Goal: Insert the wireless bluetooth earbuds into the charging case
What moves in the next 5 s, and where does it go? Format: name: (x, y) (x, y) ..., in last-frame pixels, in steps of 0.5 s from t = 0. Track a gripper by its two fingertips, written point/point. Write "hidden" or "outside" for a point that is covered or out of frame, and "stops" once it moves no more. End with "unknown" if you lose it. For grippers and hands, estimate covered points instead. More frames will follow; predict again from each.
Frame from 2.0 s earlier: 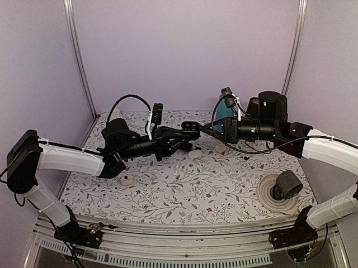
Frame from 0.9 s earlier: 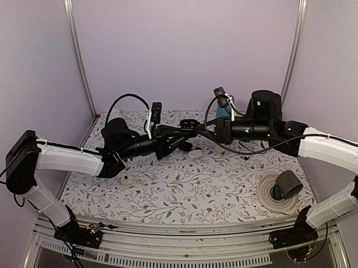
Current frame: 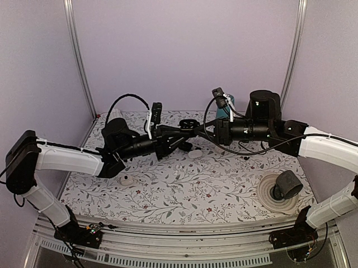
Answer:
black charging case: (189, 128) (189, 128) (188, 129) (187, 131) (188, 136) (188, 139) (188, 139) (187, 137) (187, 135) stops
black earbud: (194, 129) (193, 129) (192, 130) (191, 133) (191, 137) (192, 140) (191, 140) (191, 138) (190, 136) stops
robot's left gripper: (186, 132)/(188, 135) (186, 132)/(188, 135) (187, 133)/(188, 136) (185, 135)/(185, 138) (185, 142)/(184, 145) (185, 143)/(184, 146) (186, 142)/(185, 145) (186, 142)/(185, 144) (185, 139)/(185, 142) (186, 139)/(187, 142) (185, 136)/(186, 140)
robot's right gripper: (194, 132)/(197, 130) (193, 133)/(197, 131) (194, 136)/(198, 133) (201, 137)/(205, 132) (204, 138)/(205, 133) (199, 143)/(200, 137) (198, 141)/(198, 137) (196, 137)/(197, 136) (194, 135)/(196, 133) (195, 133)/(196, 132) (194, 130)/(196, 129)

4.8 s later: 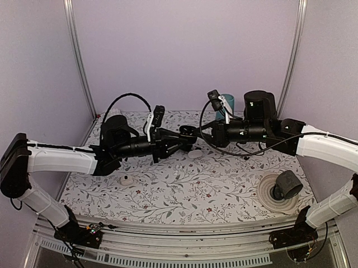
black charging case: (188, 135) (186, 131) (186, 131) (187, 134) (189, 137) (190, 140) (191, 143) (191, 146) (190, 145) (188, 135) (181, 129)
black earbud: (191, 136) (190, 132) (189, 132) (190, 135) (192, 138) (193, 141) (194, 145) (195, 147) (193, 147) (191, 137) (185, 130)
robot's left gripper: (186, 139)/(187, 142) (184, 135)/(185, 138) (184, 135)/(185, 139) (185, 138)/(186, 142) (186, 141)/(186, 145) (187, 143)/(186, 147) (188, 146)/(186, 149) (188, 149)/(186, 152) (187, 148)/(185, 152) (184, 138)/(184, 141) (178, 133)/(179, 136)
robot's right gripper: (194, 133)/(196, 132) (193, 130)/(198, 128) (195, 128)/(200, 126) (195, 125)/(201, 124) (195, 125)/(201, 122) (196, 128)/(202, 123) (195, 132)/(200, 126) (195, 139)/(199, 131) (195, 144)/(199, 135) (213, 125)/(222, 121) (237, 149)/(249, 152)

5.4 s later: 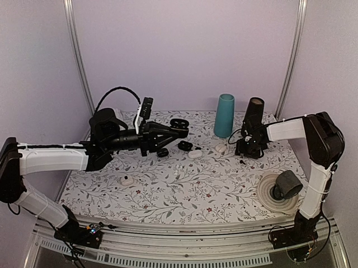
black earbud: (242, 162) (238, 169) (236, 170) (233, 172) (229, 174) (228, 173) (227, 173) (227, 173) (226, 173) (226, 170) (224, 155)
robot's right gripper: (236, 153)/(248, 156) (235, 160)/(245, 162) (234, 168)/(241, 169) (232, 170)/(237, 170) (226, 172)/(234, 173) (228, 170)/(235, 171) (226, 170)/(231, 170) (222, 170)/(227, 171) (222, 171)/(227, 170) (223, 170)/(226, 170) (225, 150)/(228, 150)

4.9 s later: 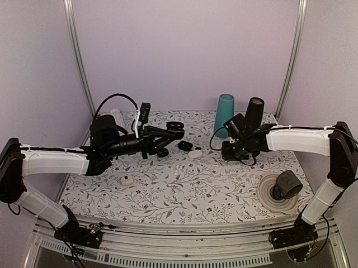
black charging case: (175, 130) (180, 137) (186, 141) (191, 142) (191, 142) (190, 140) (189, 139) (189, 139) (189, 140) (187, 138) (185, 136)
black earbud: (178, 131) (183, 138) (190, 141) (194, 142) hidden hidden hidden hidden hidden hidden hidden
black earbud: (226, 160) (217, 134) (203, 125) (190, 121) (184, 128) (182, 130) (182, 130) (181, 131) (180, 131) stops
robot's left gripper: (173, 134)/(174, 136) (178, 140)/(179, 142) (184, 144)/(185, 146) (188, 145)/(189, 148) (190, 146)/(190, 148) (190, 144)/(191, 147) (190, 144)/(190, 147) (189, 143)/(190, 146) (190, 144)/(190, 147) (188, 142)/(189, 144) (187, 140)/(188, 143)
robot's right gripper: (224, 155)/(228, 155) (218, 134)/(221, 134) (204, 126)/(207, 126) (191, 120)/(194, 119) (182, 130)/(185, 128) (181, 130)/(185, 129) (181, 131)/(185, 129) (181, 131)/(184, 130) (179, 132)/(183, 131) (178, 131)/(182, 129) (176, 131)/(181, 129)

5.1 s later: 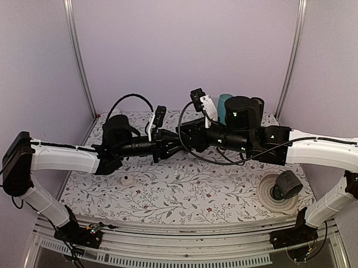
robot's left gripper: (187, 140)/(188, 143) (186, 140)/(187, 143) (186, 141)/(187, 144) (186, 140)/(187, 144) (185, 139)/(187, 143) (184, 137)/(186, 141) (183, 136)/(184, 139) stops
robot's right gripper: (175, 131)/(180, 128) (175, 132)/(180, 129) (174, 134)/(180, 131) (174, 134)/(180, 131) (173, 135)/(181, 131) (173, 134)/(184, 129) (177, 119)/(198, 116) (176, 127)/(201, 126) (178, 126)/(202, 126) (182, 124)/(204, 125) (179, 122)/(203, 122)

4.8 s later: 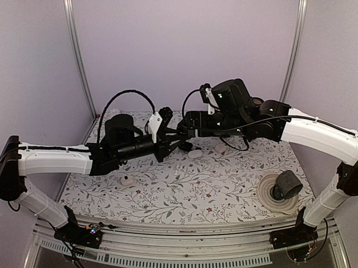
robot's right gripper: (181, 124)/(204, 124) (176, 120)/(200, 121) (176, 124)/(199, 124) (176, 127)/(199, 126) (179, 128)/(201, 127) (181, 128)/(204, 127) (183, 126)/(205, 126) (188, 125)/(211, 125) (187, 118)/(210, 117) (178, 128)/(201, 124) (179, 128)/(197, 125)

